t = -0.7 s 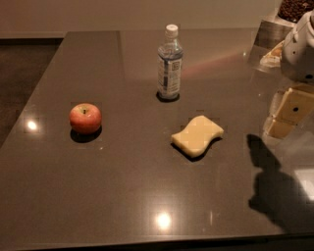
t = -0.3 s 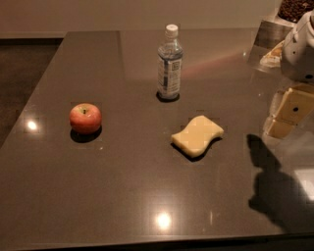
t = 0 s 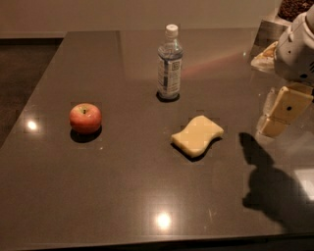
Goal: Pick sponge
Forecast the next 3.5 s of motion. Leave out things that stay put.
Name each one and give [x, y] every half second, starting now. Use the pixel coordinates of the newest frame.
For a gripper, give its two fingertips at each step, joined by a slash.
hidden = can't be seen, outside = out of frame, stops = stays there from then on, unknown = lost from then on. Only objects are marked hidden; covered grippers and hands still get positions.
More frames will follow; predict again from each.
yellow sponge: [197, 136] [197, 136] [197, 136] [197, 137] [198, 139] [202, 128] [207, 118] [210, 111]
robot gripper: [252, 64]/[262, 140] [217, 76]/[233, 147] [198, 90]/[217, 156] [189, 105]/[209, 163] [187, 119]/[202, 161] [192, 112]/[206, 149] [198, 104]/[209, 136] [202, 100]/[211, 128]

